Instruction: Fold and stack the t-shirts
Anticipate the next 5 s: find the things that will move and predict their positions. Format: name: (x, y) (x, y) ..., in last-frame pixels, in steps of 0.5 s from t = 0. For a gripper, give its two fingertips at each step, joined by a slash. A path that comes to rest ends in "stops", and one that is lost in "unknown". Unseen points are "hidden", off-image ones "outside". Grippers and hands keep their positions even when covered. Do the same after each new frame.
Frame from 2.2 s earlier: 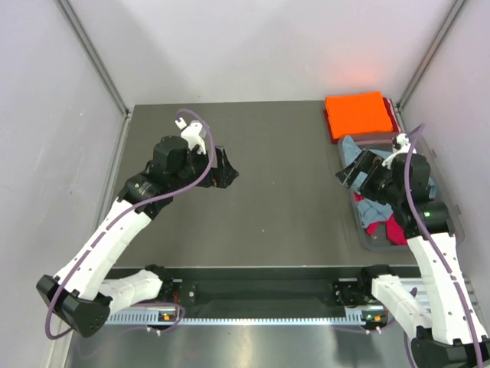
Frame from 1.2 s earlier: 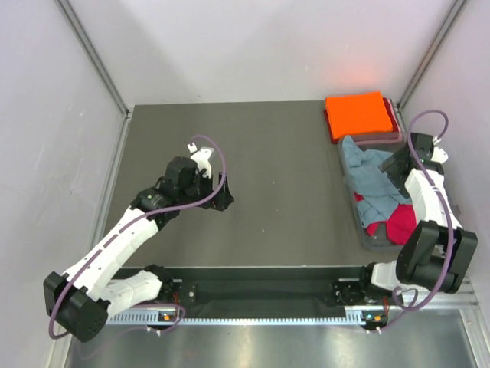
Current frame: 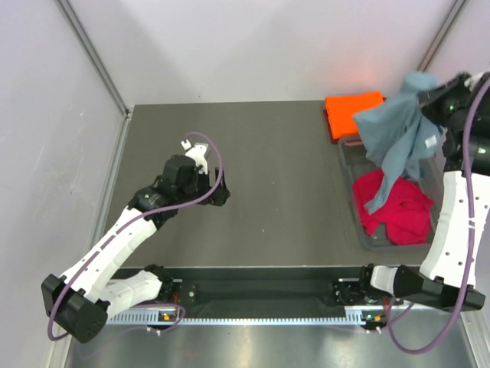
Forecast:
blue-grey t-shirt: (399, 133) (319, 155) (274, 198) (268, 209) (268, 209) (268, 209) (260, 178) (252, 157) (248, 195) stops
robot's left gripper: (206, 190)/(229, 194) (187, 178)/(211, 178) (176, 190)/(201, 184) (195, 188)/(216, 182) (218, 203)/(231, 199) (226, 201)/(226, 201) (207, 128)/(207, 128) (182, 165)/(182, 165) (207, 190)/(221, 187) (230, 195)/(244, 193) (227, 193)/(241, 194)
robot's right gripper: (419, 94)/(419, 94) (324, 97)/(324, 97) (241, 173)/(241, 173) (283, 159)/(293, 160) (300, 178)/(310, 177) (304, 178)/(306, 178) (308, 104)/(308, 104) (334, 143)/(334, 143) (314, 190)/(314, 190) stops

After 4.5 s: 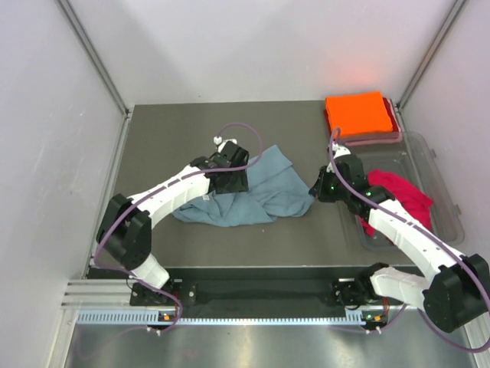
blue-grey t-shirt: (248, 195) (248, 195) (245, 191) (258, 104) (244, 168) (235, 176) (229, 182) (231, 188) stops
robot's left gripper: (229, 191)/(244, 189) (227, 195)/(239, 196) (228, 176)/(228, 176) (167, 77)/(167, 77) (162, 184)/(162, 184) (147, 150)/(147, 150) (143, 165)/(143, 165) (176, 151)/(181, 149) (153, 190)/(160, 185) (155, 222)/(162, 216) (156, 224)/(159, 220)
robot's right gripper: (311, 191)/(311, 191) (310, 191)/(310, 191) (307, 173)/(307, 173) (337, 82)/(337, 82) (330, 195)/(330, 195) (336, 187)/(336, 187) (342, 187)/(342, 187) (336, 192)/(336, 192) (326, 194)/(326, 194) (320, 192)/(320, 192) (318, 192)/(318, 192)

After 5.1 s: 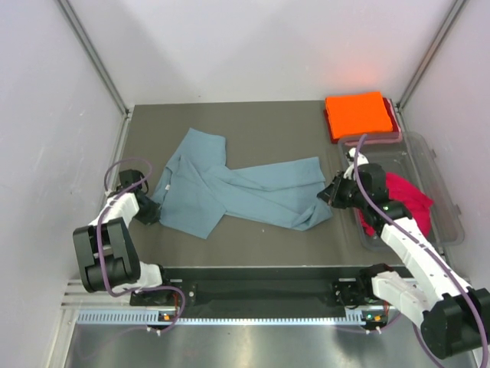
blue-grey t-shirt: (231, 189) (241, 189) stops
robot's left gripper: (158, 219)/(158, 219) (136, 182)/(136, 182) (141, 177)/(141, 177) (155, 182)/(155, 182) (157, 179)/(157, 179) (157, 176)/(157, 176) stops
robot's right gripper: (319, 195)/(319, 195) (326, 212)/(330, 213) (318, 224)/(325, 231) (313, 230)/(317, 235) (313, 223)/(316, 229) (313, 224)/(316, 228) (317, 223)/(319, 228) (318, 226)/(320, 231) stops

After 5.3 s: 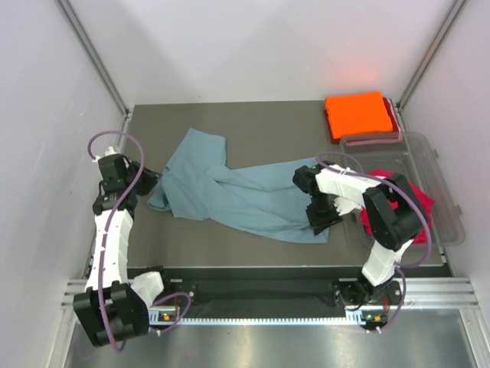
blue-grey t-shirt: (241, 192) (241, 192) (241, 192) (241, 192) (241, 192) (241, 191) (241, 188) (231, 177) (233, 170) (238, 164) (231, 150)
robot's left gripper: (161, 175)/(161, 175) (161, 175)/(161, 175) (161, 175)/(161, 175) (161, 175)/(161, 175) (160, 175)/(160, 175) (161, 175)/(161, 175) (161, 175)/(161, 175) (147, 141)/(147, 141) (123, 151)/(123, 151) (134, 109)/(134, 109) (119, 48)/(119, 48)
robot's right gripper: (315, 227)/(318, 233) (315, 226)/(317, 231) (315, 223)/(316, 226) (315, 220)/(317, 226) (317, 224)/(318, 229) (323, 222)/(323, 222) (330, 218)/(330, 218) (343, 174)/(343, 174) (375, 192)/(375, 192) (319, 123)/(319, 123) (332, 55)/(332, 55)

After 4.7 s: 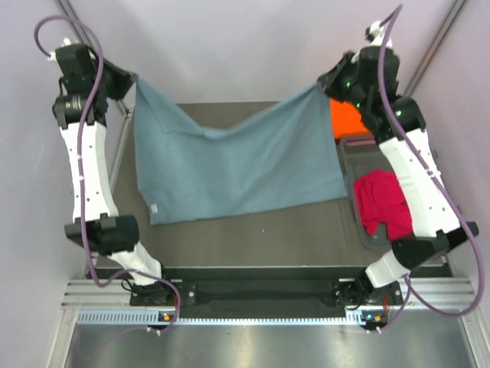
blue-grey t-shirt: (240, 162) (224, 142) (192, 221) (218, 208) (226, 194) (219, 179) (212, 164) (223, 168) (229, 177) stops
robot's left gripper: (135, 75)/(135, 75) (98, 65)/(98, 65) outside (114, 49)/(114, 49) (175, 89)/(175, 89) (125, 29)/(125, 29) (20, 59)/(20, 59) outside (165, 63)/(165, 63) (175, 75)/(175, 75) (162, 100)/(162, 100)
robot's right gripper: (320, 78)/(320, 78) (343, 91)/(343, 91) (424, 155)/(424, 155) (332, 121)/(332, 121) (308, 114)/(308, 114) (323, 78)/(323, 78) (400, 116)/(400, 116) (393, 85)/(393, 85) (311, 108)/(311, 108) (302, 102)/(302, 102) (312, 111)/(312, 111)

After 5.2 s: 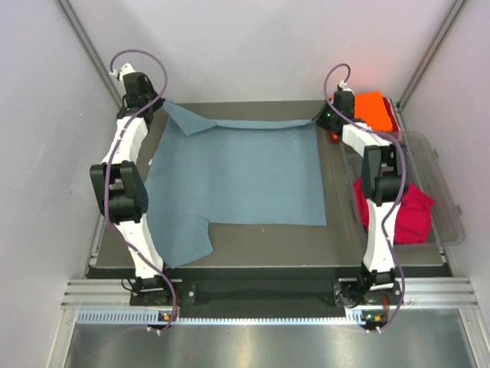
blue-grey t-shirt: (231, 179) (236, 161) (244, 152) (225, 196) (233, 197) (236, 181) (236, 183) (236, 186) (237, 188) (237, 190) (237, 193)
robot's left gripper: (158, 99)/(158, 99) (124, 48)/(124, 48) (27, 65)/(27, 65) (27, 39)/(27, 39) (155, 80)/(155, 80) (172, 101)/(172, 101) (158, 105)/(158, 105) (153, 116)/(153, 116) (154, 131)/(154, 131) (150, 137)/(150, 137) (158, 166)/(158, 166)
robot's right gripper: (314, 120)/(314, 120) (337, 74)/(337, 74) (416, 109)/(416, 109) (411, 93)/(411, 93) (310, 121)/(310, 121) (304, 111)/(304, 111) (306, 117)/(306, 117) (311, 119)/(311, 119) (313, 125)/(313, 125) (317, 127)/(317, 127) (318, 140)/(318, 140)

